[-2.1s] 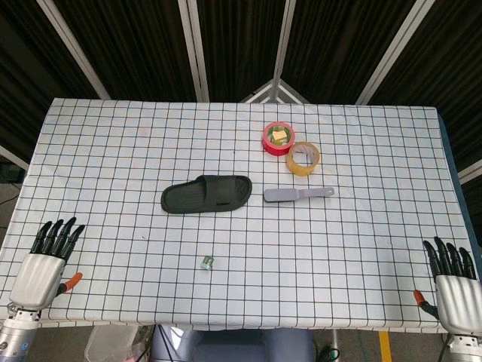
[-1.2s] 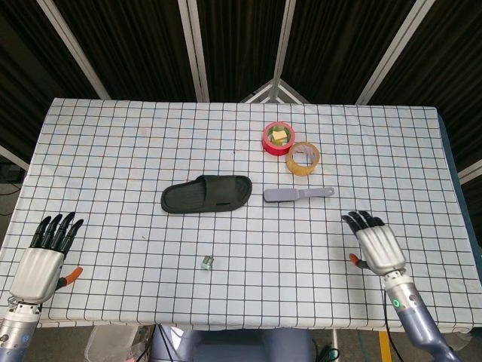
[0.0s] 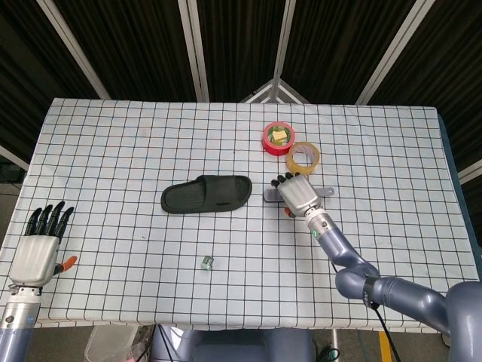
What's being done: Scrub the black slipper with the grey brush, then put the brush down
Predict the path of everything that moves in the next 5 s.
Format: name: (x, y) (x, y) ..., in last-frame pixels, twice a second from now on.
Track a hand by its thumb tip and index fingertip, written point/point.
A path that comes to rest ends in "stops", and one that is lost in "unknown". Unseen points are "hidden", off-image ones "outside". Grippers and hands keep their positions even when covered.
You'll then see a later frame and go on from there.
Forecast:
grey brush: (298, 194) (298, 194) (298, 194) (298, 194) (298, 194) (299, 193) (300, 193) (302, 193) (298, 191) (288, 187) (257, 189)
left robot hand: (75, 257)/(73, 208) (73, 256)/(71, 207) (72, 256)/(68, 206) (71, 255)/(66, 206) (70, 255)/(65, 205) (70, 255)/(65, 204) (70, 255)/(65, 205) (71, 256)/(66, 206) (83, 255)/(83, 208) (111, 250)/(122, 211) (142, 230)/(157, 195)
right robot hand: (285, 209)/(272, 183) (277, 210)/(263, 185) (276, 209)/(261, 185) (275, 208)/(260, 184) (278, 206)/(261, 183) (279, 204)/(263, 184) (281, 204)/(265, 184) (282, 204)/(267, 184) (278, 202)/(263, 182) (268, 198)/(252, 177) (237, 202)/(221, 182)

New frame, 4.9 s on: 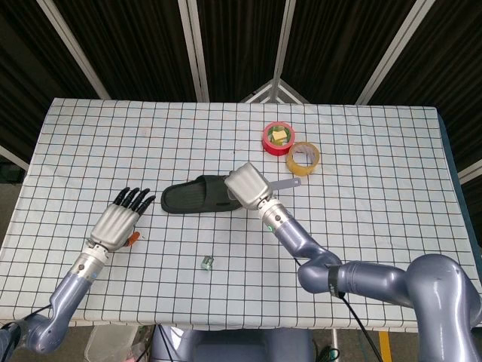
grey brush: (263, 188) (236, 191) (229, 186) (226, 186) (227, 185) (249, 179) (236, 189) (234, 189) (242, 185) (251, 182) (272, 176)
left robot hand: (139, 233)/(154, 197) (154, 220)/(167, 189) (157, 221)/(171, 192) (157, 219)/(170, 190) (157, 219)/(171, 191) (157, 220)/(171, 192) (159, 220)/(172, 192) (158, 220)/(172, 191) (158, 220)/(172, 191) (161, 223)/(172, 189) (161, 233)/(167, 182)
right robot hand: (242, 201)/(227, 182) (216, 205)/(198, 182) (209, 199)/(190, 178) (206, 199)/(188, 177) (207, 198)/(189, 177) (229, 192)/(212, 169) (215, 201)/(197, 179) (214, 201)/(196, 179) (223, 197)/(207, 175) (233, 194)/(218, 170) (252, 189)/(237, 164)

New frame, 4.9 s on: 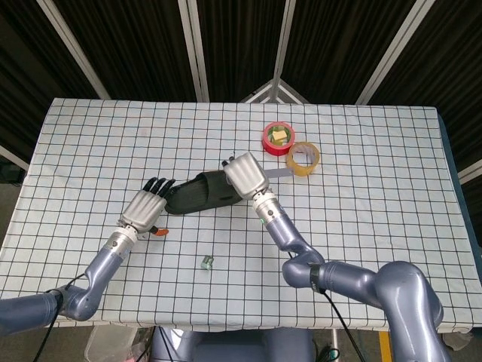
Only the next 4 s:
grey brush: (259, 175) (323, 181) (361, 207) (347, 216) stops
left robot hand: (168, 232)/(175, 180) (132, 238)/(134, 187) (121, 247)/(123, 196) (127, 245)/(130, 195) (127, 245)/(130, 195) (126, 244)/(130, 193) (126, 244)/(130, 193) (118, 248)/(118, 197) (73, 263)/(63, 213)
right robot hand: (240, 188)/(224, 164) (300, 192)/(288, 166) (334, 216)/(324, 192) (322, 222)/(312, 200) (322, 222)/(313, 201) (317, 219)/(307, 195) (315, 219)/(302, 193) (311, 218)/(295, 186) (388, 248)/(391, 208)

